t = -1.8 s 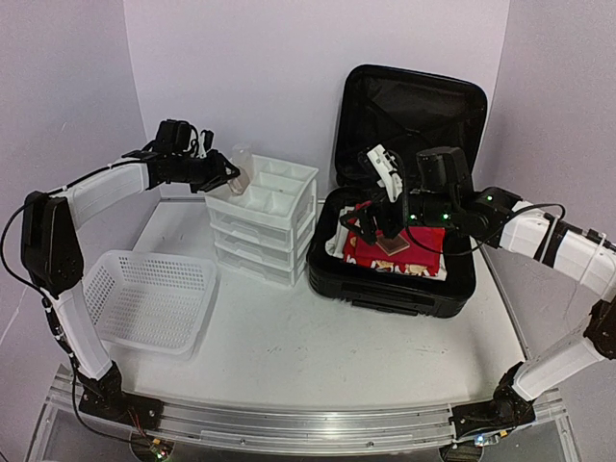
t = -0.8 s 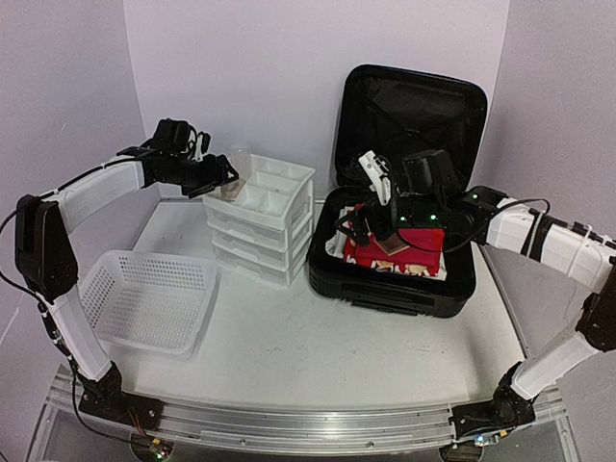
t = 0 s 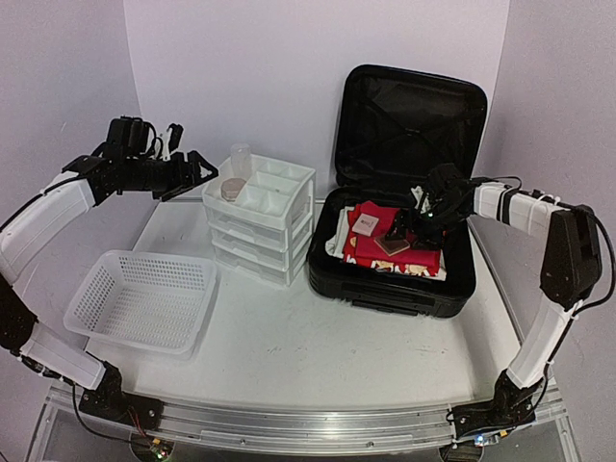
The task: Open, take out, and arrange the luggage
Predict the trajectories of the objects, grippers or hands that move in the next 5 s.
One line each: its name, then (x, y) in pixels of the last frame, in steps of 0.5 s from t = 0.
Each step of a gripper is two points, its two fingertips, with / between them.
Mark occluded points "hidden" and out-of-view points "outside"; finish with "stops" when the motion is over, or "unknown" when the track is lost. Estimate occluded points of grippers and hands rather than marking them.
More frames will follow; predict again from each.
brown square palette: (392, 244) (391, 243) (391, 243) (390, 243) (389, 244) (390, 244) (379, 224) (332, 226) (321, 223) (312, 213) (301, 205)
robot's left gripper: (193, 184)/(216, 173) (196, 187)/(218, 176) (193, 183)/(215, 171) (193, 182)/(215, 171) (193, 182)/(215, 170) (192, 180)/(213, 168) (221, 178)/(240, 167) (299, 218)/(315, 203) (319, 216)/(325, 211) (315, 209)/(317, 207) (296, 184)/(297, 184)
robot's right gripper: (386, 238)/(411, 247) (377, 236)/(407, 234) (375, 252)/(405, 239) (379, 249)/(401, 242) (378, 251)/(408, 242) (381, 250)/(403, 244) (379, 231)/(398, 221) (331, 242)/(345, 223) (321, 238)/(335, 217) (317, 235)/(340, 214) (333, 208)/(349, 201)

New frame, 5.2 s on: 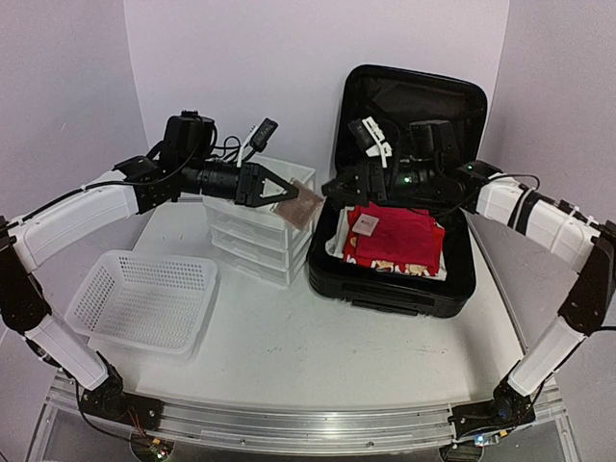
brown square palette: (298, 204) (294, 197) (290, 189) (283, 181) (273, 174) (275, 174) (274, 177) (273, 184) (277, 187) stops
robot's left gripper: (296, 192)/(297, 192) (290, 185)/(291, 185) (287, 177)/(288, 177) (280, 166)/(281, 166) (228, 168)/(240, 157) (171, 171)/(194, 164) (175, 182)/(198, 176) (176, 184)/(199, 177) (179, 186)/(200, 179) (186, 190)/(207, 181) (194, 194)/(215, 184)
robot's right gripper: (323, 191)/(333, 189) (297, 179)/(296, 188) (298, 175)/(295, 180) (297, 174)/(295, 178) (286, 169)/(285, 171) (283, 164)/(284, 164) (281, 179)/(283, 179) (271, 184)/(275, 182) (274, 182)/(285, 176) (296, 177)/(317, 169) (350, 200)/(382, 198)

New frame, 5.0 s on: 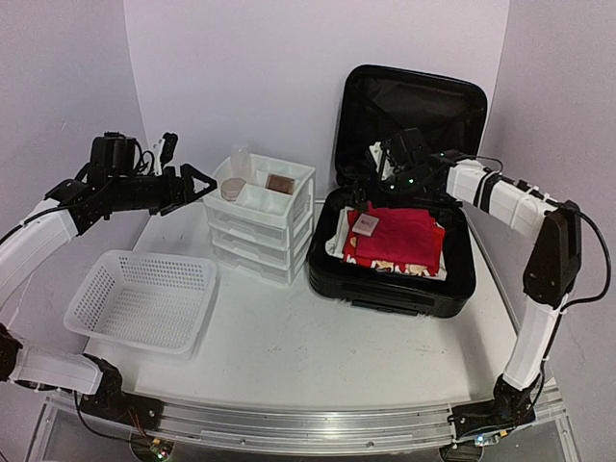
pink square compact: (365, 224) (364, 224) (364, 224) (364, 224) (365, 225) (367, 226) (367, 226) (366, 224) (364, 214) (340, 209) (324, 209)
robot's left gripper: (195, 194)/(215, 185) (197, 193)/(216, 181) (199, 193)/(218, 181) (200, 195)/(219, 183) (200, 195)/(219, 183) (201, 195)/(220, 183) (201, 195)/(220, 183) (201, 195)/(219, 183) (203, 193)/(220, 181) (272, 211)/(289, 197) (308, 212)/(320, 203)
robot's right gripper: (350, 204)/(383, 201) (351, 227)/(383, 221) (348, 222)/(382, 220) (348, 224)/(377, 220) (358, 229)/(387, 225) (358, 229)/(380, 227) (354, 227)/(381, 226) (357, 227)/(376, 228) (361, 207)/(380, 208) (340, 224)/(355, 215) (321, 223)/(336, 212)

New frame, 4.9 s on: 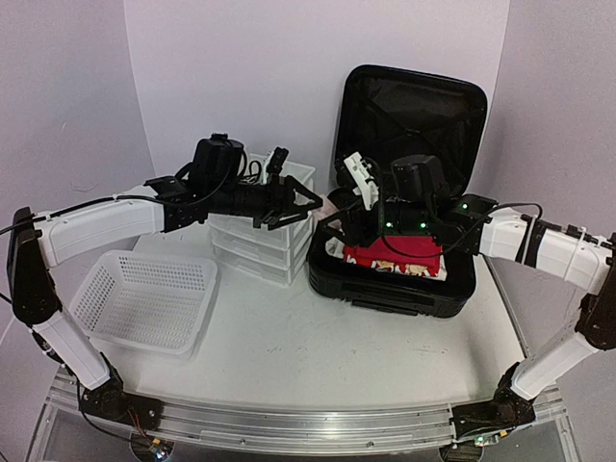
pink square compact: (324, 209) (318, 213) (318, 220) (320, 231) (321, 236) (318, 236) (315, 226) (306, 178) (300, 163) (296, 165) (297, 169)
robot's left gripper: (307, 214)/(321, 203) (313, 207)/(316, 205) (314, 209)/(316, 208) (317, 220)/(317, 220) (317, 222)/(317, 222) (315, 223)/(316, 224) (298, 213)/(303, 216) (194, 164)/(216, 160) (182, 188)/(208, 188) (182, 187)/(208, 188) (189, 195)/(216, 194)
robot's right gripper: (321, 224)/(336, 214) (312, 229)/(328, 216) (318, 231)/(340, 217) (342, 198)/(340, 207) (319, 215)/(318, 221) (318, 218)/(318, 219) (315, 212)/(315, 213) (311, 156)/(313, 156) (299, 145)/(301, 145) (298, 160)/(299, 159) (302, 165)/(320, 161)

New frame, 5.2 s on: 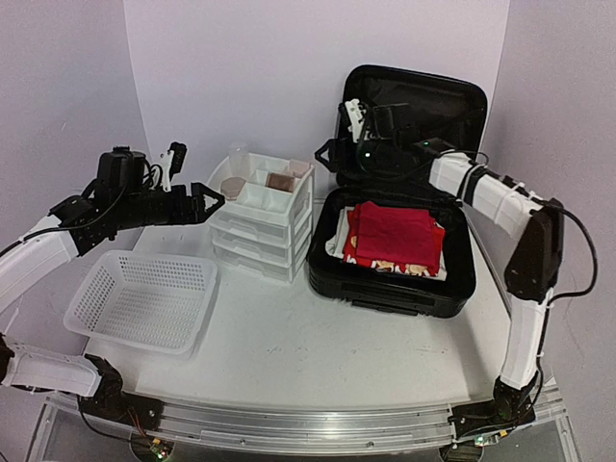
round pink compact: (232, 188) (232, 188) (230, 186) (218, 174) (219, 162) (229, 155) stops
brown square palette: (280, 184) (280, 184) (277, 182) (260, 171) (259, 157) (267, 150) stops
pink square compact: (298, 169) (298, 169) (295, 168) (278, 160) (275, 146) (283, 141) stops
white drawer organizer: (261, 216) (261, 216) (257, 214) (244, 202) (243, 188) (251, 181) stops
clear plastic bottle: (240, 162) (240, 162) (238, 160) (229, 150) (227, 141) (236, 135) stops
white perforated basket: (144, 303) (144, 303) (144, 303) (144, 303) (144, 303) (144, 303) (144, 303) (164, 299) (188, 294) (216, 291) (219, 290)
robot's left gripper: (196, 203)/(223, 200) (173, 198)/(202, 189) (157, 193)/(185, 184) (149, 201)/(177, 194) (153, 208)/(180, 201) (167, 239)/(195, 233) (178, 281)/(207, 275) (211, 296)/(233, 290) (258, 287)/(278, 281) (284, 278)/(308, 270) (267, 247)/(296, 243)
robot's right gripper: (315, 157)/(338, 155) (297, 232)/(318, 222) (283, 229)/(297, 224) (260, 218)/(274, 212) (265, 205)/(282, 200) (273, 197)/(298, 191) (311, 182)/(344, 174) (375, 235)/(408, 228) (389, 229)/(423, 223) (396, 235)/(430, 229) (403, 236)/(437, 230)

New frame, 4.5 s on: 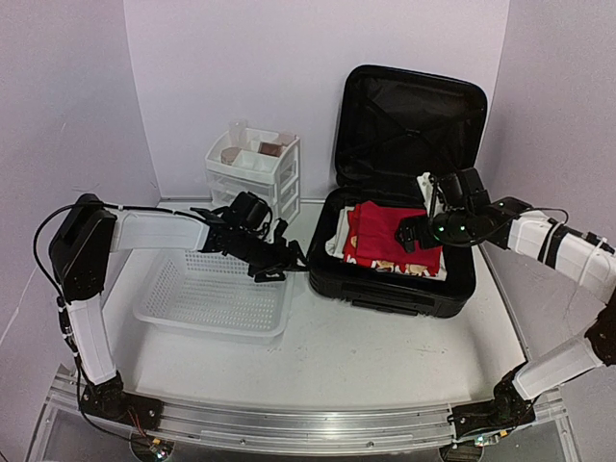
robot's left gripper: (286, 278)/(310, 269) (268, 240)/(296, 237) (310, 232)/(331, 217) (312, 236)/(330, 213) (310, 235)/(326, 210) (331, 240)/(346, 213) (357, 241)/(371, 216) (362, 234)/(370, 220) (364, 229)/(370, 217) (365, 227)/(373, 214) (370, 223)/(371, 222)
robot's right gripper: (397, 235)/(430, 229) (404, 238)/(437, 231) (379, 262)/(396, 233) (370, 259)/(377, 236) (369, 252)/(371, 245) (374, 239)/(375, 238) (378, 235)/(379, 234) (379, 234)/(379, 233) (378, 238)/(379, 237) (378, 237)/(378, 236) (376, 243)/(384, 229)

